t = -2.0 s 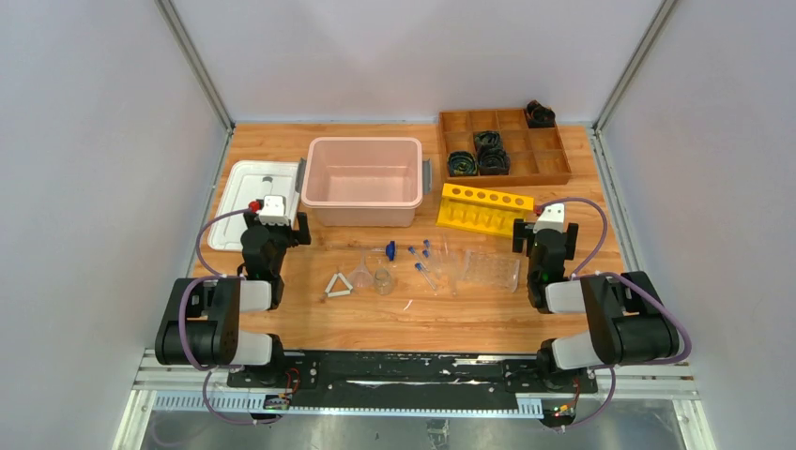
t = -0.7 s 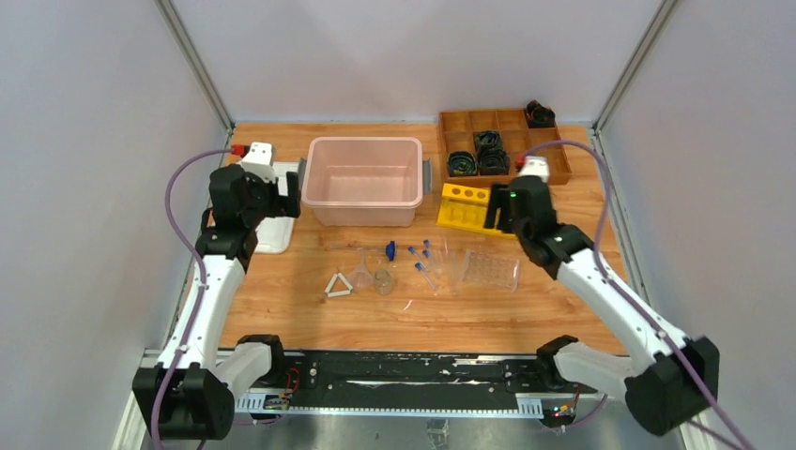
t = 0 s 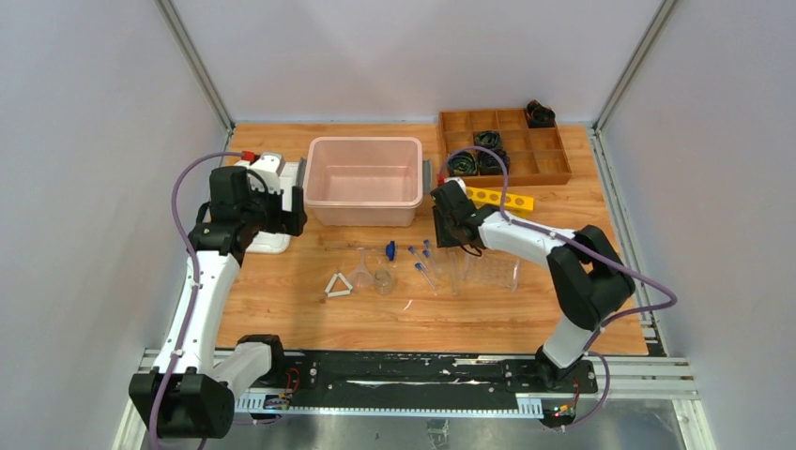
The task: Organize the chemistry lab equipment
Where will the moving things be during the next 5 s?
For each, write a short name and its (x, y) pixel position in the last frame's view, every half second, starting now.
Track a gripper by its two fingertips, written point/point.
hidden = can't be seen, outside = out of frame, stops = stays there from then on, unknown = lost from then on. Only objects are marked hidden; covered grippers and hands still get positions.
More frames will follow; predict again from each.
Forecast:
clear glass test tube: (448, 264) (448, 264) (447, 265) (444, 266) (442, 265) (418, 254) (365, 230) (355, 223) (347, 221) (345, 217) (344, 214)
small blue-capped tube: (427, 276) (426, 276) (424, 277) (417, 282) (408, 291) stops
robot's left gripper: (270, 209)/(306, 216) (272, 211)/(308, 219) (272, 207)/(308, 217) (276, 204)/(311, 216) (278, 198)/(312, 210) (302, 202)/(329, 219) (335, 209)/(353, 228) (351, 212)/(365, 225) (356, 219)/(359, 223) (350, 226)/(353, 232) (350, 228)/(352, 234)
robot's right gripper: (441, 240)/(451, 239) (441, 239)/(446, 238) (438, 237)/(445, 237) (438, 240)/(444, 239) (441, 229)/(446, 230) (416, 205)/(421, 205) (359, 177)/(365, 176) (351, 166)/(357, 166) (339, 174)/(360, 171) (349, 183)/(371, 176) (342, 183)/(366, 176)

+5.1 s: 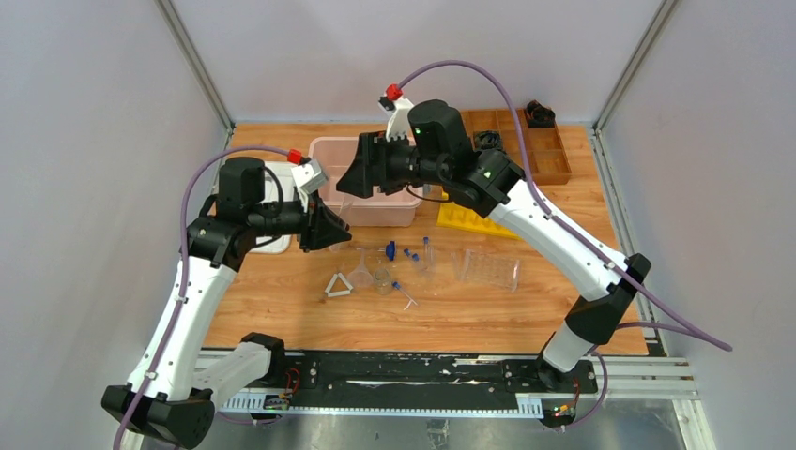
clear glass test tube: (343, 213) (349, 214) (431, 180) (502, 179) (505, 186) (502, 191) (501, 197) (500, 198) (499, 199) hidden (499, 196)
robot's left gripper: (349, 229)/(352, 234) (349, 230)/(353, 236) (335, 214)/(356, 237) (325, 211)/(350, 231) (317, 214)/(346, 232) (315, 213)/(344, 231) (314, 213)/(343, 231) (313, 212)/(342, 231) (314, 213)/(343, 231) (313, 213)/(342, 232) (315, 220)/(343, 238)
robot's right gripper: (338, 186)/(359, 180) (345, 189)/(350, 188) (414, 167)/(420, 165) (505, 151)/(512, 150) (503, 151)/(509, 151) (501, 160)/(508, 160) (500, 168)/(506, 169) (498, 174)/(504, 175) (493, 178)/(514, 180) (468, 175)/(485, 176) (417, 268)/(427, 265)

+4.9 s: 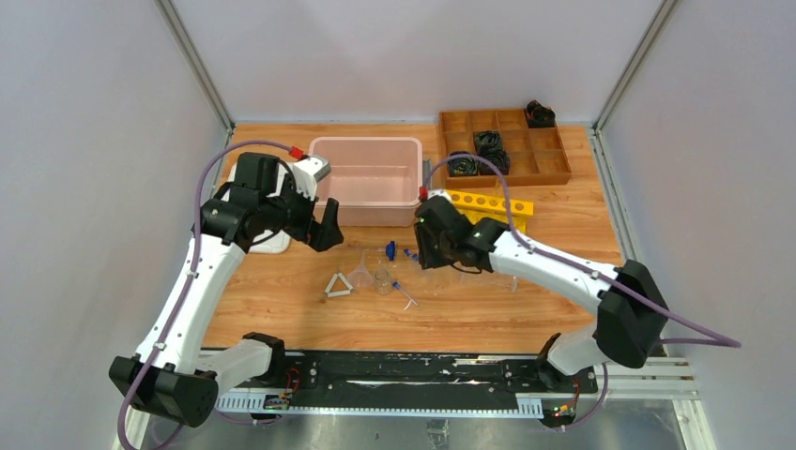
clear glass test tube: (433, 261) (433, 261) (433, 261) (432, 260) (428, 253) (417, 230) (397, 218) (376, 204) (361, 187) stops
robot's left gripper: (315, 219)/(343, 237) (314, 220)/(342, 239) (314, 219)/(342, 238) (314, 218)/(342, 237) (318, 216)/(345, 236) (322, 213)/(346, 237) (339, 221)/(357, 240) (355, 196)/(364, 203) (359, 199)/(363, 202) stops
robot's right gripper: (421, 258)/(432, 256) (422, 268)/(435, 265) (433, 263)/(442, 262) (431, 263)/(439, 262) (436, 255)/(436, 255) (419, 233)/(419, 233) (397, 222)/(397, 222) (371, 196)/(371, 196) (359, 185)/(359, 185) (351, 187)/(351, 187) (352, 184)/(367, 179)

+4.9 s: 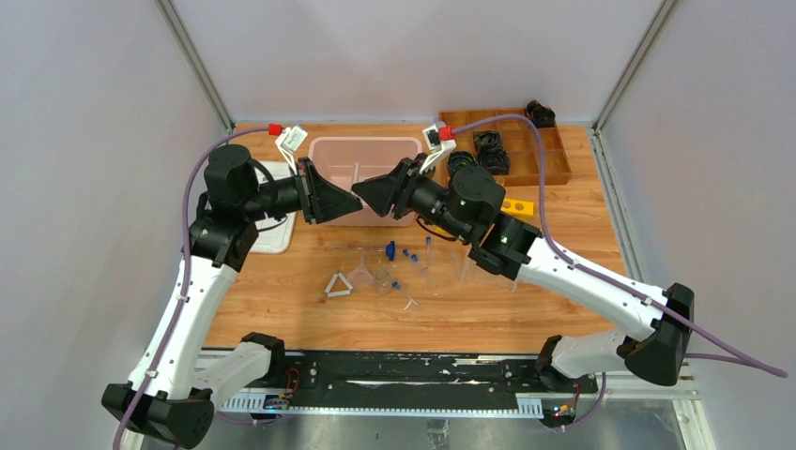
clear glass test tube: (356, 183) (356, 198) (353, 203) (352, 203) (454, 189) (469, 205) stops
robot's left gripper: (360, 201)/(362, 203) (359, 209)/(361, 211) (358, 213)/(359, 216) (353, 208)/(363, 223) (336, 202)/(361, 214) (324, 206)/(352, 218) stops
robot's right gripper: (353, 185)/(363, 181) (342, 175)/(361, 167) (346, 185)/(356, 180) (349, 184)/(352, 183) (455, 178)/(458, 177) (468, 187)/(472, 186) (468, 188)/(471, 188) (467, 191)/(470, 191) stops

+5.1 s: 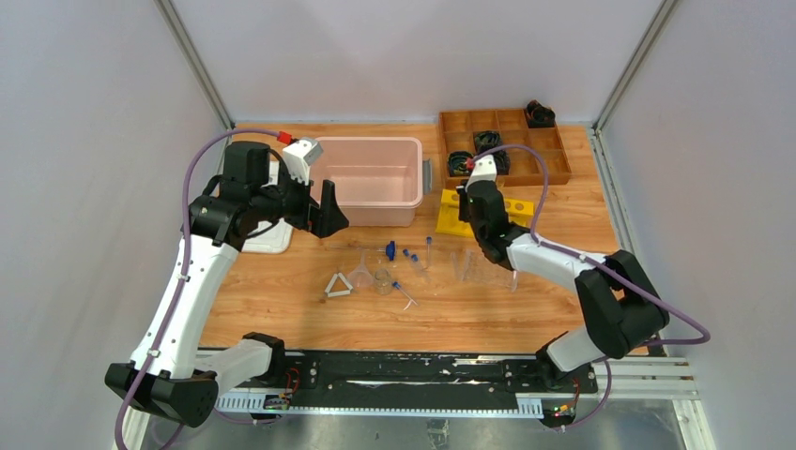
clear glass test tube: (454, 270) (454, 270) (454, 270) (454, 270) (454, 270) (452, 269) (448, 267) (438, 257) (399, 231) (360, 212) (352, 209)
robot's left gripper: (319, 207)/(349, 221) (319, 207)/(349, 221) (319, 207)/(349, 221) (319, 207)/(348, 221) (319, 207)/(348, 221) (318, 206)/(347, 222) (317, 206)/(346, 222) (319, 206)/(347, 224) (335, 218)/(357, 235) (346, 212)/(363, 226) (353, 209)/(361, 215)
robot's right gripper: (465, 195)/(468, 195) (465, 195)/(468, 194) (462, 197)/(465, 197) (456, 203)/(475, 201) (445, 225)/(461, 223) (442, 258)/(459, 256) (441, 260)/(449, 260) (444, 249)/(444, 249) (393, 198)/(393, 198) (356, 190)/(356, 190) (347, 190)/(347, 190)

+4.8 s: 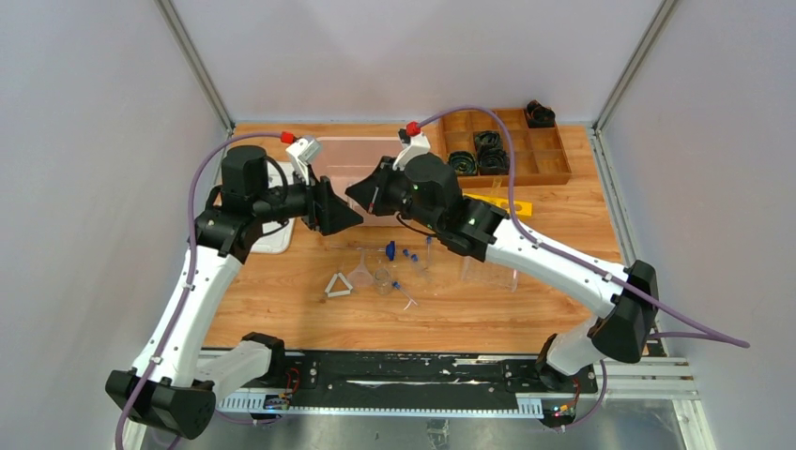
clear glass test tube: (352, 209) (351, 209) (346, 217) (343, 221) (341, 221) (356, 218) (445, 208) (502, 218) (513, 225) (510, 223) (505, 220)
robot's left gripper: (349, 206)/(363, 217) (355, 211)/(358, 213) (353, 220)/(355, 224) (348, 226)/(350, 230) (346, 226)/(348, 230) (336, 214)/(354, 243) (312, 201)/(339, 224) (292, 201)/(325, 221) (291, 207)/(323, 226) (296, 208)/(328, 227) (298, 208)/(330, 227)
robot's right gripper: (350, 190)/(350, 190) (346, 188)/(353, 188) (339, 178)/(362, 174) (339, 203)/(350, 200) (336, 209)/(344, 207) (347, 204)/(349, 203) (452, 187)/(455, 187) (508, 205)/(511, 206) (519, 210)/(522, 210) (517, 208)/(520, 208) (512, 205)/(515, 205)

